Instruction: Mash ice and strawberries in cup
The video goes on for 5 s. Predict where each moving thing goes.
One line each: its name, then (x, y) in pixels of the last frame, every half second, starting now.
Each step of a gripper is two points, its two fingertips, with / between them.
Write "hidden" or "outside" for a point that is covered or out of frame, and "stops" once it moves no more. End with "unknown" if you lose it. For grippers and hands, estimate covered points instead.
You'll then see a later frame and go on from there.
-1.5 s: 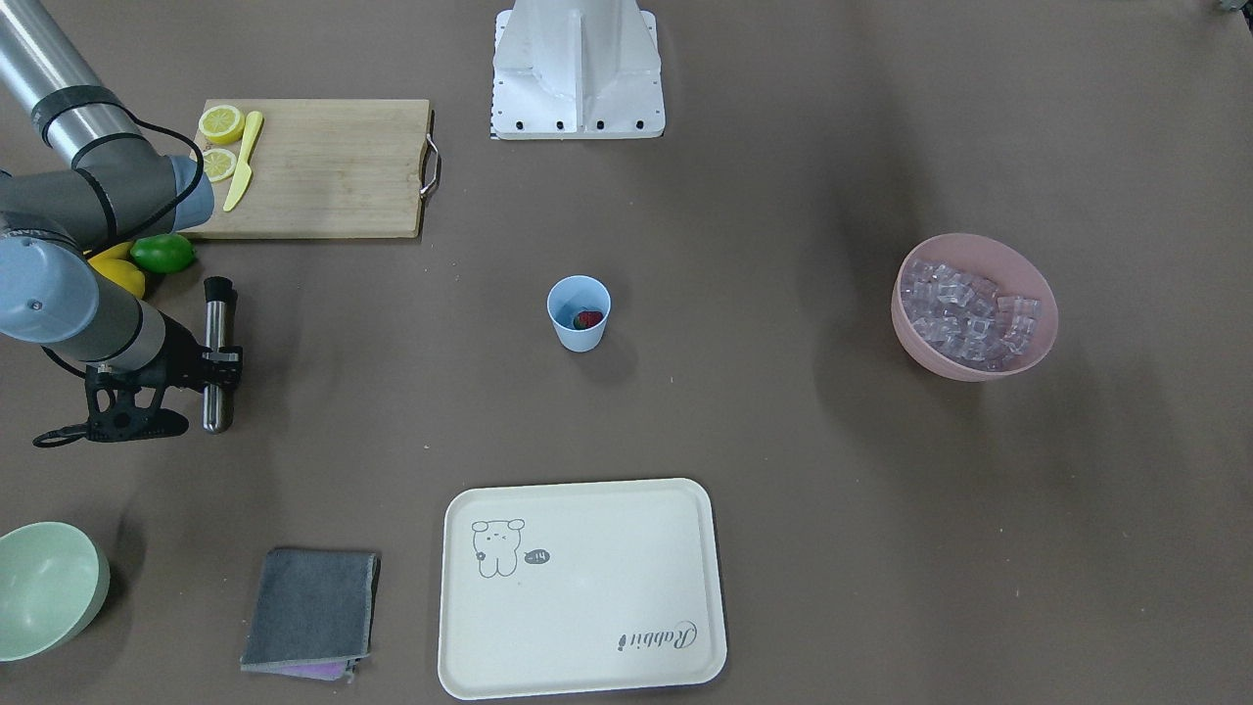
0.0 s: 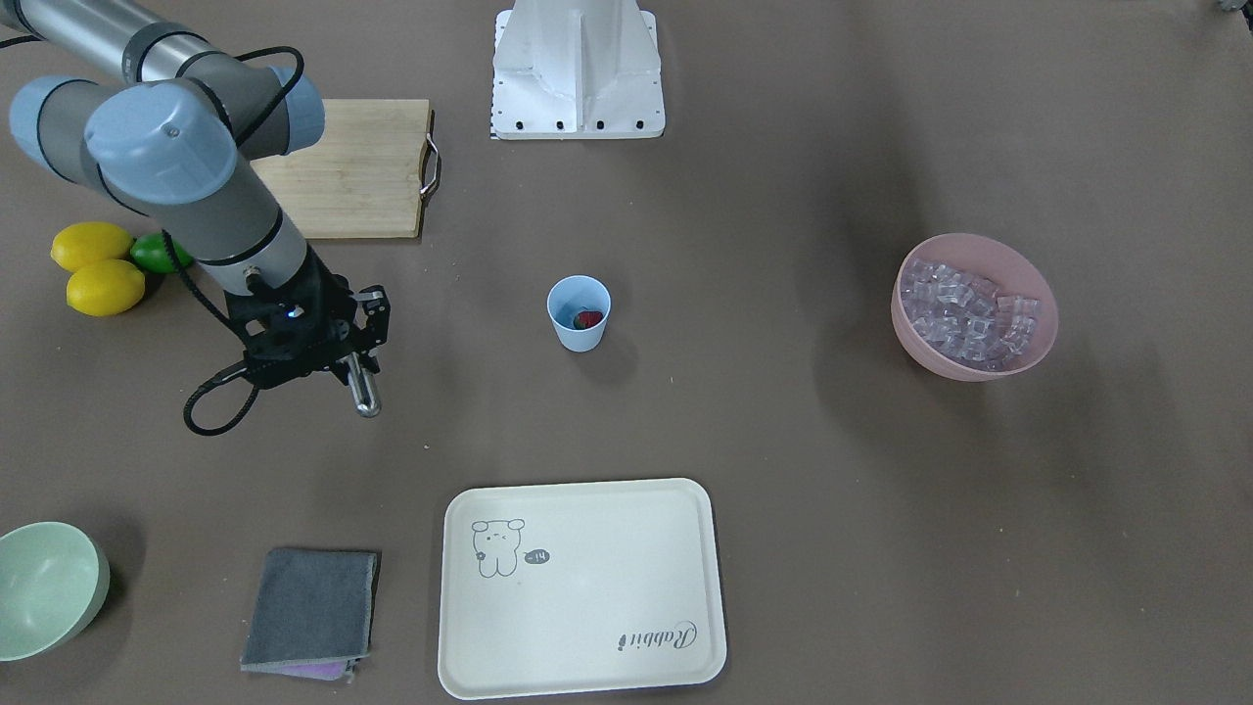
steel muddler with black tip: (352, 356) (410, 335) (468, 314) (580, 254) (619, 245) (615, 261) (605, 275) (608, 270) (620, 255) (623, 258) (624, 268)
robot's right gripper: (373, 370)/(350, 380) (433, 335)/(411, 349) (519, 319)/(499, 334) (637, 242)/(621, 260) (647, 229)/(633, 247) (645, 250)/(633, 268) (630, 266)/(618, 284) (633, 269)/(621, 288) (656, 241)/(643, 260) (642, 266)/(629, 284) (640, 275)/(628, 293)

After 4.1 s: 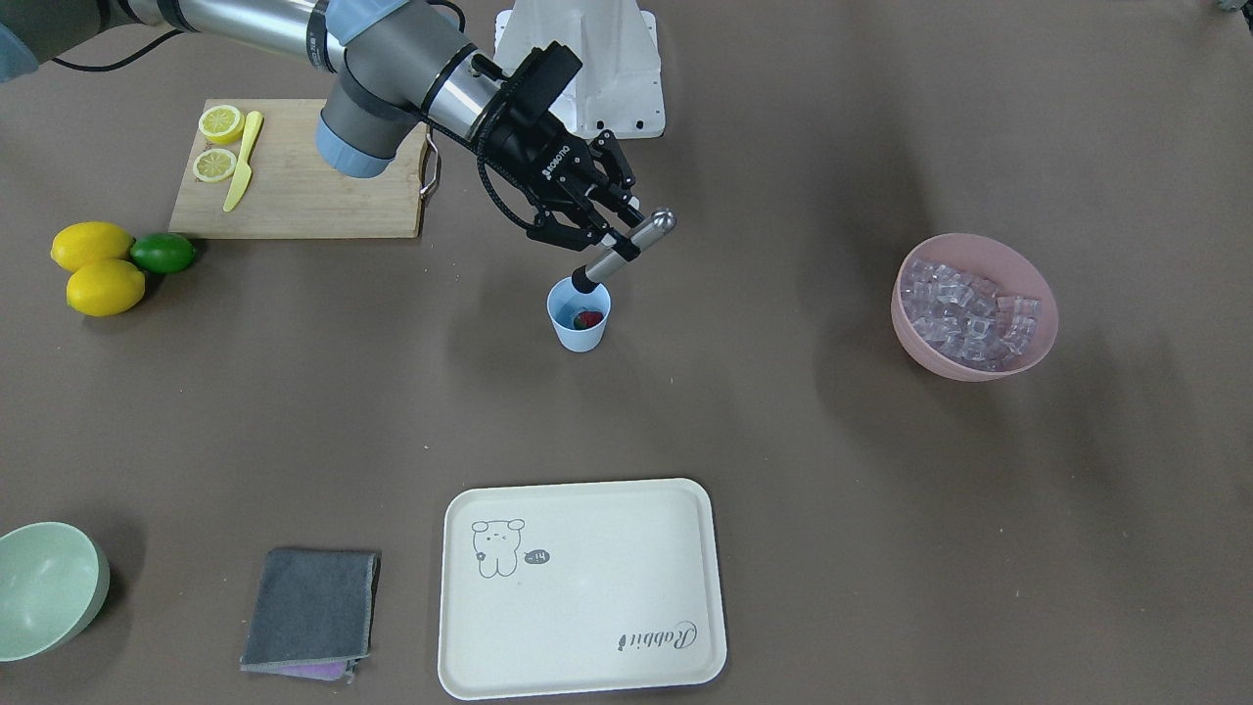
steel muddler with black tip: (623, 251) (623, 261) (624, 271) (614, 267) (572, 222) (471, 234) (373, 258) (287, 284) (202, 310) (192, 326) (184, 341)
robot's right gripper: (654, 241)/(641, 260) (639, 272)/(627, 290) (645, 273)/(633, 292) (664, 244)/(650, 263) (612, 220)/(591, 237) (510, 241)/(485, 251) (363, 267)/(339, 268) (257, 315)/(232, 315) (220, 342)/(196, 343) (208, 355)/(185, 356) (201, 372)/(179, 373)

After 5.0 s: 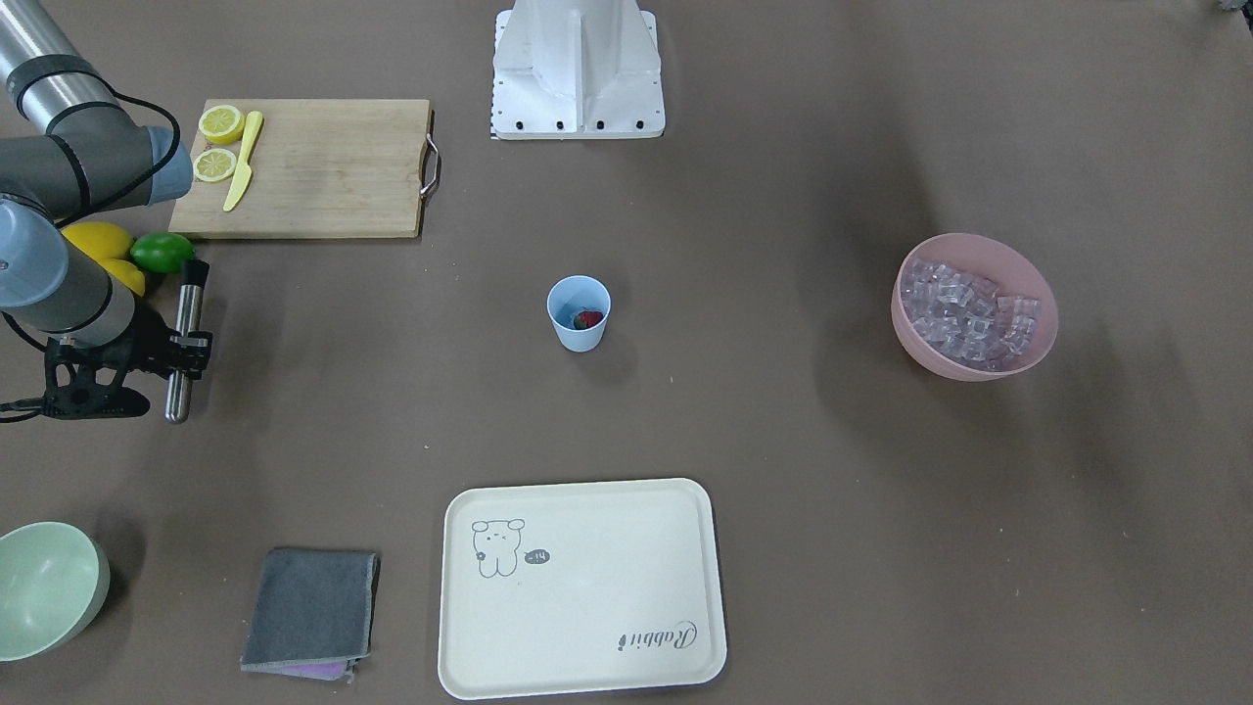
robot's right gripper: (202, 371)/(180, 372) (198, 375)/(175, 376) (199, 375)/(177, 376) (203, 375)/(180, 376) (210, 376)/(169, 378) (227, 375)/(151, 378) (199, 396)/(119, 399) (73, 403)/outside outside outside outside

